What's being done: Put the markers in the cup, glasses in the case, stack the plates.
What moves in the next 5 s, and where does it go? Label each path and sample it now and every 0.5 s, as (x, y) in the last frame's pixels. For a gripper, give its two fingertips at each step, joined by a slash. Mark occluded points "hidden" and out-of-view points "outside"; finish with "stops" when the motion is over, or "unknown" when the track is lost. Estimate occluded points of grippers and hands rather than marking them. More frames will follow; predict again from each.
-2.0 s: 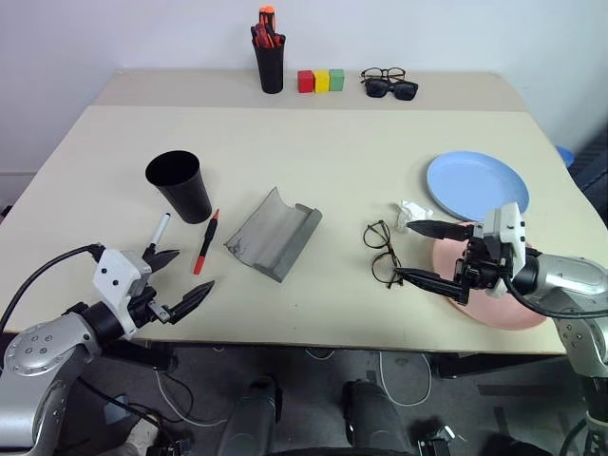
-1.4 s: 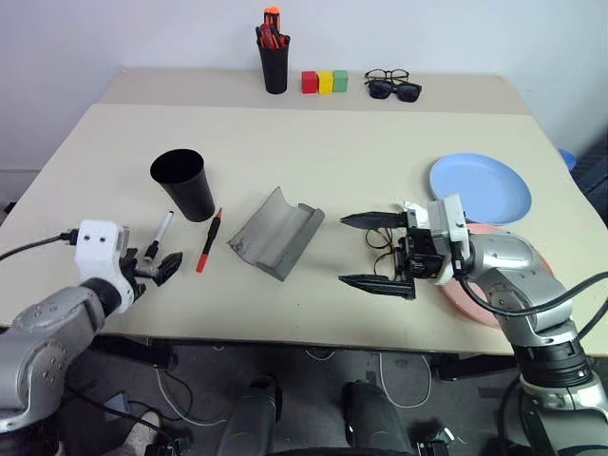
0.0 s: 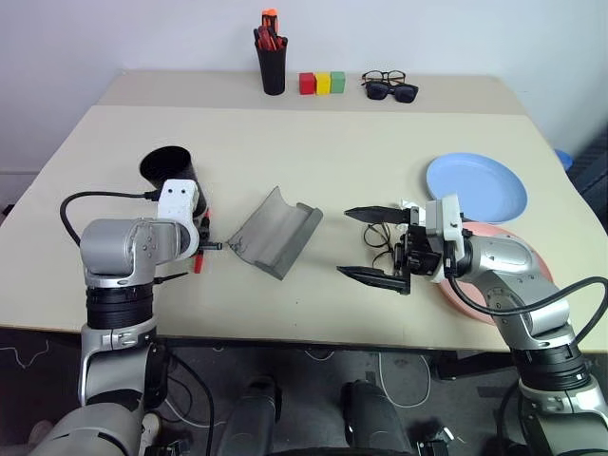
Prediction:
red and black marker: (203, 241) (233, 249) (211, 199) (165, 142) (139, 117) (143, 150) (147, 183) (147, 183) (147, 183) (145, 184) hidden
white marker with black cap: hidden (155, 235) hidden hidden hidden hidden (151, 236) (151, 236) (145, 237) (168, 258) (187, 275)
black cup: (174, 180) (164, 182) (162, 182) (163, 182) (163, 182) (162, 182) (161, 182) (161, 182) (159, 183) stops
pink plate: (494, 275) (492, 273) (491, 273) (491, 273) (491, 272) (488, 270) (485, 268) stops
blue plate: (477, 188) (475, 187) (474, 186) (474, 186) (473, 186) (470, 185) (466, 184) (468, 185) (467, 185) stops
left gripper: (188, 237)/(207, 237) (232, 242)/(240, 245) (212, 192)/(217, 195) (163, 137)/(169, 138) (136, 121)/(145, 121) (139, 194)/(163, 195) (142, 267)/(181, 269) (116, 251)/(151, 253) (130, 242)/(146, 244) (164, 265)/(168, 270) (177, 244)/(182, 249)
right gripper: (344, 213)/(336, 268) (344, 208)/(336, 263) (345, 202)/(335, 257) (347, 195)/(335, 248) (346, 192)/(334, 243) (342, 200)/(331, 247) (338, 208)/(329, 252) (340, 210)/(329, 252) (345, 212)/(333, 253) (345, 209)/(332, 251) (343, 198)/(330, 241)

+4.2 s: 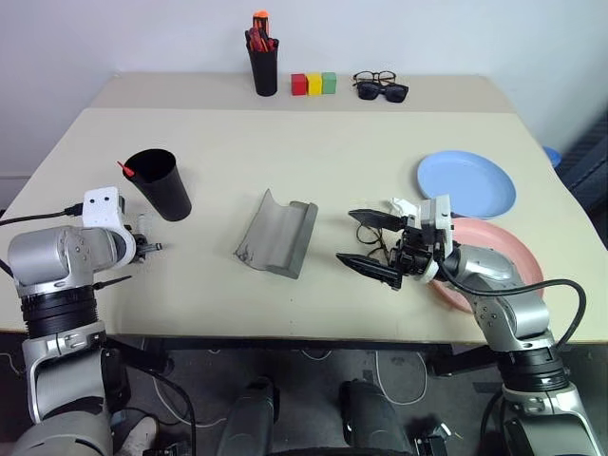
white marker with black cap: (142, 238) (185, 272) (188, 277) (192, 283) (194, 284) (197, 283) (199, 284) (195, 241) (166, 113) (128, 108) (136, 137)
left gripper: (139, 243)/(144, 244) (181, 280)/(184, 287) (174, 220)/(181, 224) (166, 160)/(177, 162) (163, 170)/(189, 175) (178, 243)/(209, 250) (192, 272)/(212, 277) (195, 230)/(202, 232) (163, 113)/(170, 114) (125, 107)/(132, 107) (132, 136)/(142, 137)
right gripper: (348, 213)/(335, 255) (343, 206)/(331, 249) (344, 192)/(329, 235) (345, 178)/(327, 222) (344, 175)/(326, 219) (341, 181)/(324, 223) (343, 186)/(325, 227) (345, 185)/(327, 225) (344, 175)/(325, 216) stops

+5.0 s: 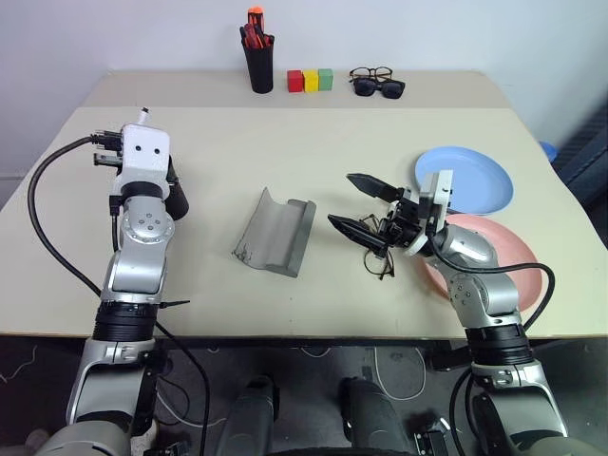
white marker with black cap: (136, 137) (144, 157) (153, 178) (160, 194) stops
grey glasses case: (275, 235) (275, 235) (275, 235) (275, 235) (276, 235) (280, 216) (284, 198) (299, 214) (316, 227) (320, 230) (320, 231)
left gripper: (132, 136)/(142, 137) (188, 164)/(203, 171) (245, 192)/(264, 205) (290, 213)/(313, 231) (294, 228)/(304, 237) (286, 226)/(294, 233) (279, 224)/(283, 229) (286, 237)/(288, 242) (302, 247)/(303, 252) (305, 250)/(307, 256) (304, 244)/(307, 262)
right gripper: (347, 176)/(328, 217) (367, 182)/(345, 221) (387, 188)/(363, 225) (406, 194)/(378, 229) (406, 192)/(379, 227) (404, 190)/(375, 225) (402, 188)/(371, 223) (408, 198)/(378, 233) (422, 215)/(391, 245) (459, 237)/(432, 271) (470, 240)/(445, 276)

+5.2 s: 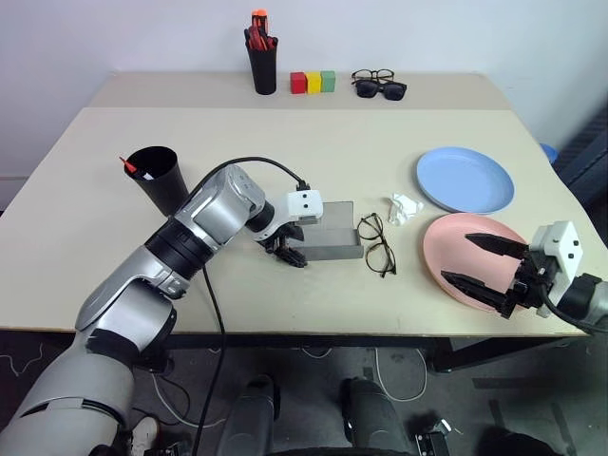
grey glasses case: (319, 232) (315, 232) (319, 231) (317, 231) (305, 232) (287, 241) (284, 242) (281, 242) (284, 243) (287, 243) (290, 243)
thin round-framed glasses: (377, 245) (374, 245) (377, 245) (376, 245) (371, 250) (369, 248) (325, 185) (280, 198) (281, 227) (283, 252) (286, 252)
left gripper: (304, 239)/(307, 265) (303, 192)/(313, 225) (292, 220)/(306, 256) (287, 226)/(304, 262) (284, 227)/(303, 262) (280, 224)/(302, 258) (228, 248)/(254, 276) (207, 250)/(236, 275) (202, 224)/(231, 245) (199, 194)/(227, 210) (255, 154)/(259, 159)
right gripper: (465, 236)/(441, 272) (408, 230)/(390, 260) (392, 239)/(382, 259) (377, 238)/(368, 256) (370, 242)/(365, 249) (370, 241)/(367, 246) (329, 181)/(327, 186) (284, 195)/(281, 199) (306, 200)/(298, 216) (336, 193)/(322, 223) (397, 254)/(383, 290)

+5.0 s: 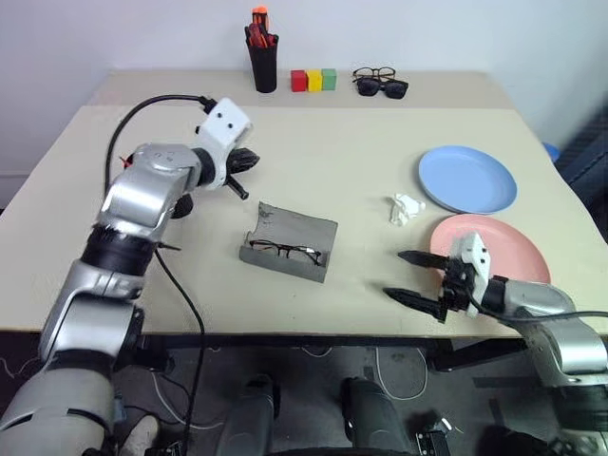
red and black marker: (147, 180) (147, 180) (143, 181) (161, 176) (157, 177) (152, 180) (154, 179) (155, 179) (157, 179) (153, 179) (150, 180)
black cup: (159, 180) (159, 180) (153, 181) (171, 177) (167, 178) (163, 180) (165, 179) (166, 179) (167, 179) (163, 180) (162, 180)
grey glasses case: (290, 243) (290, 244) (288, 244) (298, 243) (294, 251) (289, 260) stops
pink plate: (490, 264) (492, 265) (487, 263) (499, 271) (497, 269) (494, 267) (495, 262) (497, 256) (498, 252) (525, 203) (482, 171)
left gripper: (255, 154)/(259, 159) (289, 188)/(292, 193) (281, 237)/(283, 242) (305, 190)/(308, 195) (298, 215)/(301, 219) (293, 251)/(295, 256) (310, 239)/(313, 258) (327, 228)/(331, 260) (340, 219)/(346, 261) (342, 218)/(350, 260) (327, 220)/(341, 260)
right gripper: (397, 254)/(383, 290) (430, 256)/(413, 296) (447, 255)/(427, 292) (454, 249)/(430, 282) (461, 250)/(433, 279) (468, 253)/(438, 277) (462, 255)/(440, 272) (455, 257)/(442, 267) (450, 258)/(445, 263) (477, 211)/(472, 216) (453, 177)/(447, 184)

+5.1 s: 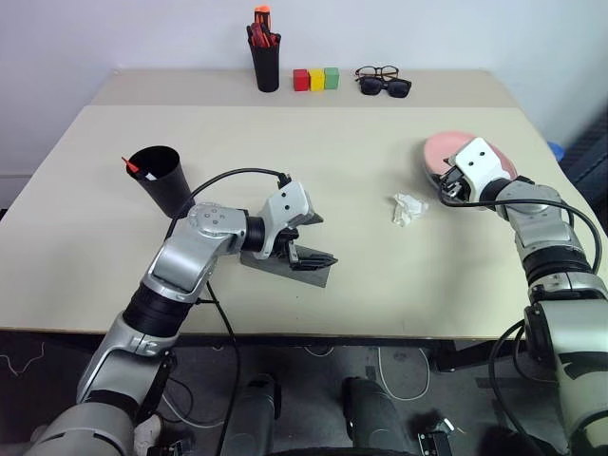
crumpled white tissue: (408, 209) (405, 208) (397, 201) (392, 194) (390, 189) (389, 189) (388, 188) (397, 179) (436, 135) (459, 148) (467, 173)
left gripper: (323, 220)/(338, 260) (311, 221)/(328, 258) (306, 220)/(325, 257) (302, 219)/(321, 256) (299, 219)/(318, 255) (297, 221)/(316, 257) (295, 224)/(314, 260) (291, 223)/(312, 258) (295, 222)/(315, 256) (254, 229)/(282, 260) (201, 238)/(239, 264)
right gripper: (446, 171)/(440, 179) (439, 183)/(422, 198) (424, 190)/(413, 199) (417, 172)/(411, 179) (416, 147)/(413, 151) (407, 165)/(394, 175) (398, 183)/(375, 199) (403, 174)/(398, 179) (445, 124)/(442, 131) (481, 161)/(473, 171) (505, 215)/(490, 229)

